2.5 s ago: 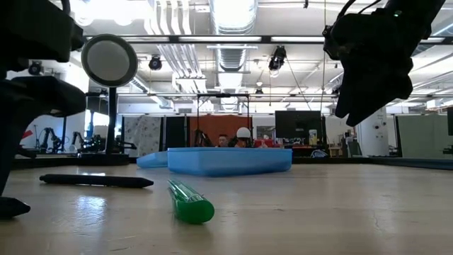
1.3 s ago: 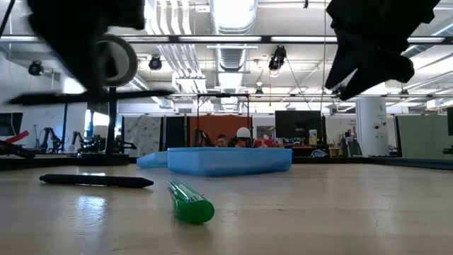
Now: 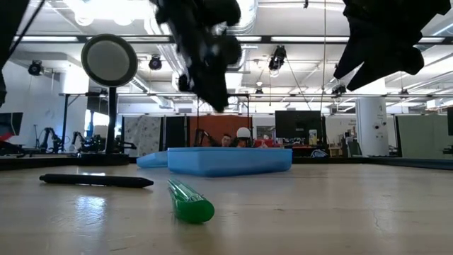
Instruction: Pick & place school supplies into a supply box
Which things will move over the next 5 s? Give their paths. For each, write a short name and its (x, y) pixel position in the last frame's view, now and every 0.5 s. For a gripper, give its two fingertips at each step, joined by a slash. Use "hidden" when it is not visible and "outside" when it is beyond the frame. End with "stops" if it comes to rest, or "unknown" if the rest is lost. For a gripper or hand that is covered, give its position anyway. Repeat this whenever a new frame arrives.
green pen: (189, 202) (189, 202) (189, 202) (189, 202) (189, 202) (251, 193) (243, 147) hidden hidden hidden hidden
robot's left gripper: (221, 111)/(225, 108) (153, 84)/(152, 78) (112, 70)/(109, 61) (103, 61)/(98, 52) (100, 67)/(94, 59) (100, 68)/(94, 60) (101, 68)/(95, 60) (112, 63)/(109, 54) (124, 70)/(127, 62) (99, 108)/(95, 101) (77, 160)/(58, 159)
robot's right gripper: (336, 78)/(348, 88) (312, 70)/(325, 91) (247, 93)/(280, 108) (164, 120)/(230, 140) (164, 195)/(230, 201) (253, 237)/(272, 232) (233, 139)/(235, 139) (248, 103)/(248, 102) (263, 124)/(263, 123) (259, 74)/(261, 76) (287, 87)/(296, 94)

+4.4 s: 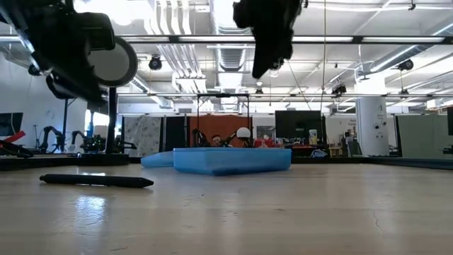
black pen: (96, 181) (96, 181) (96, 181) (108, 180) (164, 121) (220, 123) hidden hidden hidden hidden hidden
robot's left gripper: (103, 100)/(101, 91) (81, 151)/(64, 148) (91, 177)/(72, 181) (103, 200)/(100, 201) (166, 131)/(166, 131) (236, 111)/(237, 110) (231, 125)/(239, 121) (191, 110)/(199, 106) (168, 127)/(176, 123) (169, 123)/(178, 119) (171, 141)/(180, 139)
robot's right gripper: (255, 77)/(256, 78) (280, 83)/(289, 90) (303, 102)/(313, 106) (309, 98)/(320, 98) (331, 53)/(346, 55) (335, 52)/(350, 54) (351, 66)/(366, 66) (347, 88)/(364, 94) (312, 104)/(325, 110) (298, 123)/(300, 123) (281, 140)/(282, 141)

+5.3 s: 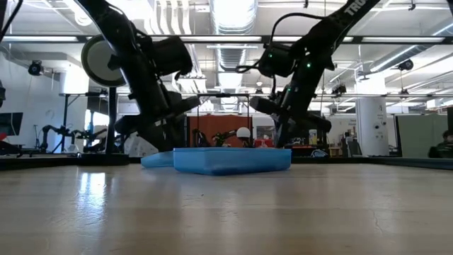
blue supply box with hinged lid: (220, 161) (220, 161) (220, 161) (216, 161) (210, 162) (208, 162) (207, 162) (205, 162) stops
robot's left gripper: (171, 153)/(180, 151) (173, 153)/(182, 150) (177, 151)/(177, 151) (176, 158)/(176, 158) (187, 146)/(187, 146) (191, 131)/(191, 131) (182, 159)/(182, 159) (177, 139)/(177, 139) (128, 130)/(128, 130) (96, 153)/(96, 153) (120, 157)/(120, 156)
robot's right gripper: (276, 149)/(277, 149) (283, 157)/(284, 157) (283, 157)/(284, 157) (284, 158)/(285, 158) (283, 158)/(283, 158) (283, 158)/(284, 158) (281, 157)/(282, 157) (286, 152)/(286, 153) (292, 141)/(292, 141) (286, 132)/(286, 133) (264, 129)/(265, 129)

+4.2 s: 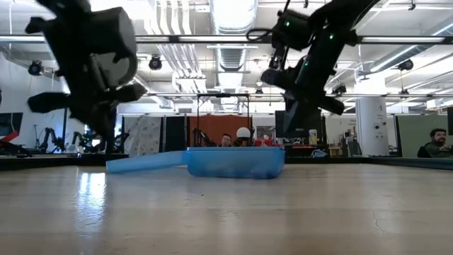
blue supply box with hinged lid: (202, 162) (202, 162) (202, 162) (202, 162) (202, 162) (205, 162) (210, 161) (213, 162) (218, 162) (223, 162) (235, 161)
robot's left gripper: (111, 136)/(111, 136) (105, 158)/(105, 158) (127, 153)/(132, 150) (133, 151)/(141, 145) (123, 162)/(123, 162) (134, 166)/(134, 166) (140, 156)/(140, 156) (145, 152)/(145, 152) (145, 152)/(145, 152) (137, 164)/(137, 164) (160, 161)/(160, 161)
robot's right gripper: (285, 132)/(286, 133) (267, 122)/(268, 123) (264, 129)/(265, 129) (265, 134)/(266, 134) (266, 136)/(267, 136) (268, 144)/(269, 144) (267, 149)/(268, 150) (256, 144)/(257, 144) (257, 160)/(258, 160) (263, 164)/(264, 164) (267, 165)/(267, 166)

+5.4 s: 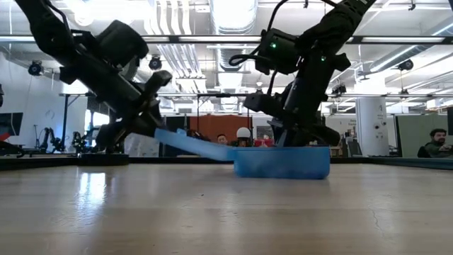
blue supply box with hinged lid: (248, 155) (260, 142) (257, 151) (253, 160) (256, 160) (262, 156) (267, 146) (268, 142) (269, 138) stops
robot's left gripper: (172, 136)/(172, 136) (192, 106)/(192, 106) (209, 84)/(209, 84) (173, 131)/(173, 131) (170, 173)/(170, 173) (187, 137)/(187, 137) (205, 122)/(205, 122) (221, 104)/(221, 104) stops
robot's right gripper: (274, 168)/(275, 169) (275, 170)/(276, 170) (275, 170)/(276, 170) (276, 170)/(277, 171) (277, 171)/(278, 171) (282, 174)/(283, 174) (280, 173)/(280, 173) (280, 174)/(281, 174) (278, 159)/(279, 159) (279, 137)/(279, 137) (356, 117)/(356, 117)

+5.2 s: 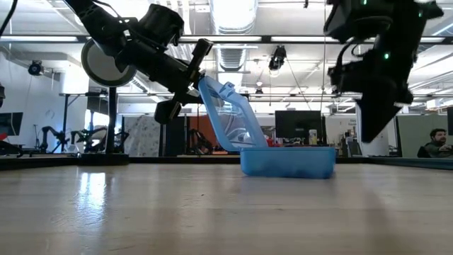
blue supply box with hinged lid: (269, 137) (269, 136) (269, 136) (266, 150) (265, 156) (265, 157) (265, 157) (264, 157) stops
robot's left gripper: (223, 102)/(223, 102) (231, 107)/(231, 107) (262, 104)/(262, 104) (261, 128)/(261, 128) (258, 142)/(258, 142) stops
robot's right gripper: (366, 142)/(366, 142) (348, 172)/(348, 172) (317, 161)/(317, 161) (329, 151)/(329, 151) (303, 110)/(303, 110) (317, 128)/(318, 128) (326, 148)/(326, 148) (319, 152)/(319, 152) (308, 160)/(309, 160) (308, 155)/(309, 155) (318, 155)/(319, 155)

